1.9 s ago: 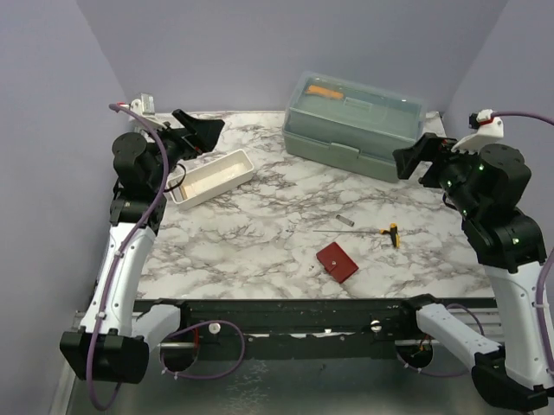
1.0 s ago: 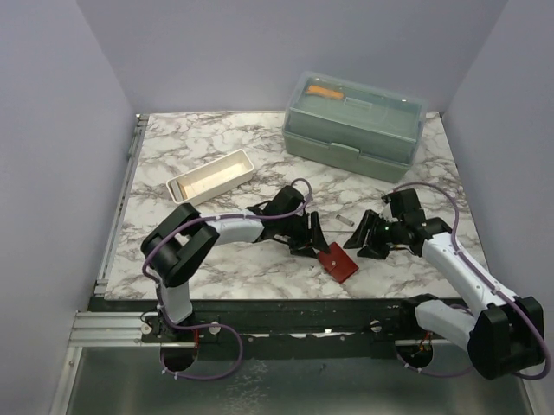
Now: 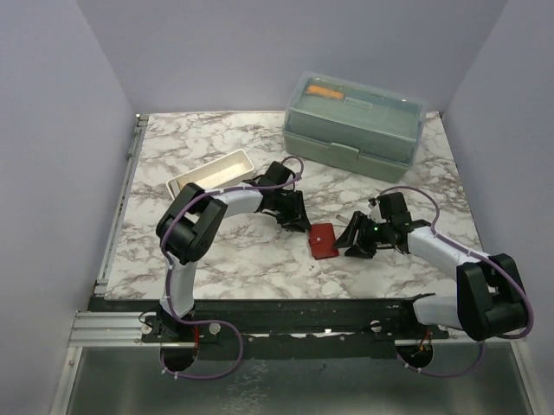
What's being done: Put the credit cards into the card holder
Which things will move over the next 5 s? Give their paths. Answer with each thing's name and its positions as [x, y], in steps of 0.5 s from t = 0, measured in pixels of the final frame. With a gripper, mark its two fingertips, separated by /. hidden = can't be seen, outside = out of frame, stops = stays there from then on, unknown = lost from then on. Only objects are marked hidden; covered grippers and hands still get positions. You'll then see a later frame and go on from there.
robot's left gripper: [305, 230]/[310, 228] [316, 243]/[317, 243] [313, 247]/[314, 247] [306, 236]/[319, 234] [317, 232]/[325, 231] [313, 235]/[323, 235] [311, 237]/[311, 237] [299, 241]/[299, 241] [303, 243]/[303, 243] [312, 234]/[312, 234] [312, 233]/[312, 233]
robot's right gripper: [334, 245]/[345, 253] [331, 240]/[338, 244] [326, 243]/[328, 245] [328, 237]/[328, 237] [329, 240]/[329, 240] [330, 242]/[330, 242] [332, 240]/[332, 240] [330, 245]/[334, 247] [317, 238]/[337, 243] [317, 247]/[336, 252] [324, 244]/[337, 247]

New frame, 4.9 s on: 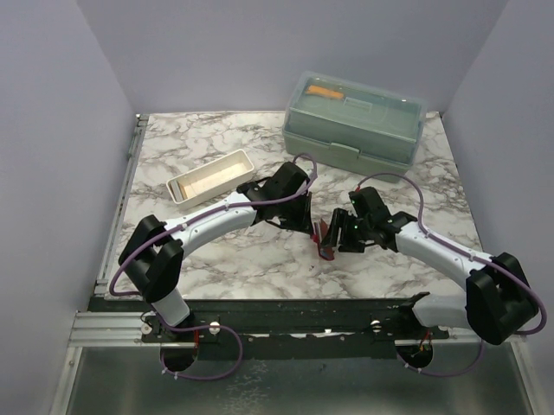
red card holder: [324, 239] [325, 239] [312, 238] [310, 238] [313, 238] [309, 237] [310, 239] stops
robot's left gripper: [312, 232]/[312, 232] [308, 233]/[308, 233] [281, 230]/[292, 231] [294, 223]/[310, 223] [290, 234]/[301, 233] [298, 237]/[304, 236] [316, 245]/[321, 243] [312, 247]/[317, 246] [305, 234]/[310, 233] [301, 237]/[307, 235] [296, 231]/[303, 229]
robot's right gripper: [323, 244]/[338, 248] [331, 244]/[333, 244] [333, 245]/[333, 245] [330, 244]/[330, 244] [335, 247]/[338, 248] [328, 230]/[338, 232] [326, 222]/[329, 223] [329, 240]/[330, 240] [336, 246]/[336, 246] [318, 234]/[323, 236] [311, 237]/[318, 239]

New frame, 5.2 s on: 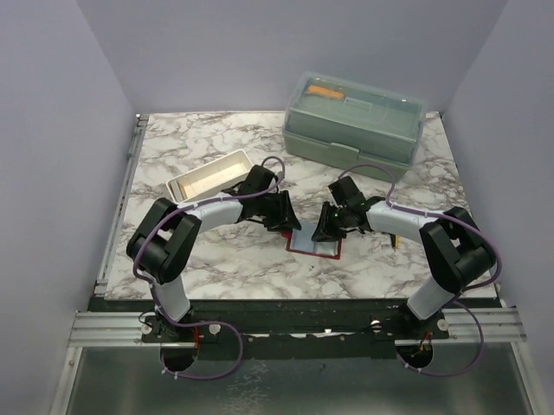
white rectangular tray: [210, 178] [210, 178] [210, 178] [210, 178] [209, 181] [207, 182] [204, 183] [200, 184] stops
gold credit card with black stripe: [183, 191] hidden [183, 191] [183, 191] hidden hidden hidden hidden [188, 168] [252, 154] [286, 166]
robot's left gripper: [292, 229]/[300, 227] [236, 193]/[257, 184] [170, 184]/[196, 174] [161, 200]/[186, 196] [160, 201]/[179, 199] [164, 200]/[175, 199] [167, 197]/[171, 197] [173, 194]/[173, 194] [188, 165]/[188, 165] [268, 164]/[268, 164] [291, 172]/[291, 172]
robot's right gripper: [314, 238]/[317, 239] [310, 229]/[323, 232] [312, 228]/[326, 229] [314, 228]/[328, 229] [314, 228]/[329, 229] [314, 228]/[328, 229] [314, 228]/[328, 229] [314, 229]/[329, 230] [316, 229]/[330, 231] [304, 215]/[315, 217] [311, 191]/[313, 192]

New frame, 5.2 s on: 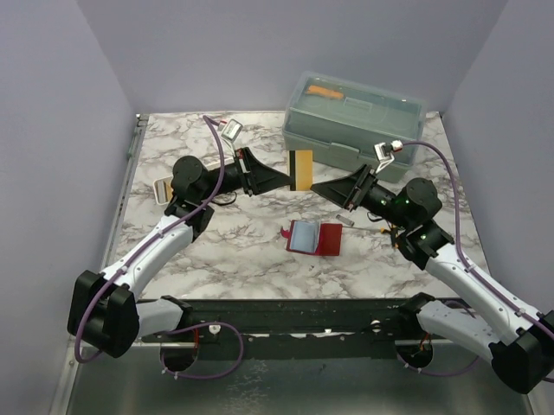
gold credit card with black stripe: [300, 170] [303, 181] [305, 210] [311, 236] [320, 246] [325, 246] [325, 241] stops
robot's left gripper: [292, 178]/[292, 178] [296, 189]/[296, 189] [285, 204]/[293, 200] [281, 224]/[287, 220] [301, 239]/[304, 238] stops
robot's right gripper: [312, 185]/[314, 186] [311, 181]/[311, 181] [311, 205]/[311, 205] [308, 234]/[308, 234] [324, 244]/[324, 244] [329, 244]/[329, 244] stops

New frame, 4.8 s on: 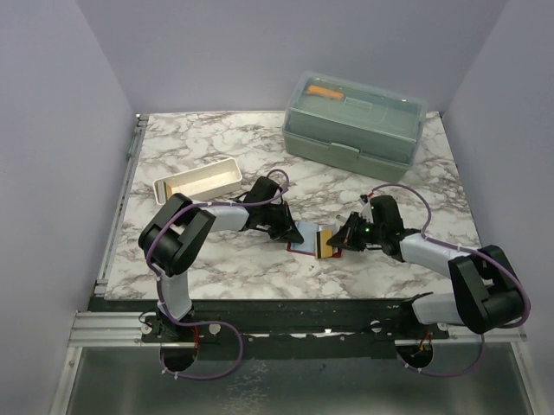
gold credit card with black stripe: [325, 243] [324, 238] [320, 236] [320, 237] [319, 237] [313, 237] [311, 238] [307, 238] [305, 236] stops
robot's left gripper: [302, 240]/[302, 240] [302, 240]/[302, 240] [302, 240]/[302, 240] [296, 240]/[297, 239] [295, 241]/[295, 240] [295, 241]/[295, 241] [294, 242]/[294, 242] [290, 241]/[291, 241] [291, 239]/[291, 239] [287, 238]/[288, 238] [286, 235]/[287, 234]
robot's right gripper: [329, 242]/[329, 242] [328, 236]/[328, 236] [324, 235]/[324, 235] [324, 235]/[324, 235] [323, 236]/[323, 236] [315, 234]/[321, 238] [312, 237]/[312, 237] [312, 240]/[317, 242] [307, 237]/[311, 238] [308, 239]/[314, 240] [310, 241]/[310, 241]

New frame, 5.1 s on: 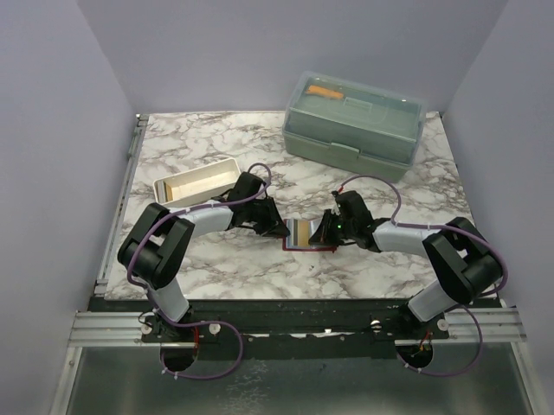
gold credit card with black stripe: [301, 233] [302, 232] hidden [321, 236] stops
robot's left gripper: [287, 234]/[290, 233] [292, 230]/[296, 228] [306, 231]/[311, 228] [311, 234]/[320, 229] [288, 232]/[297, 226] [286, 232]/[293, 228] [285, 233]/[293, 228] [286, 233]/[295, 228] [206, 179]/[228, 168] [154, 191]/[177, 187] [147, 194]/[168, 191]
robot's right gripper: [310, 241]/[310, 241] [310, 241]/[310, 241] [315, 241]/[316, 242] [328, 222]/[334, 224] [307, 233]/[313, 234] [307, 237]/[309, 237] [309, 237]/[309, 237] [308, 237]/[309, 237] [301, 211]/[312, 213] [309, 225]/[321, 224] [311, 225]/[323, 223]

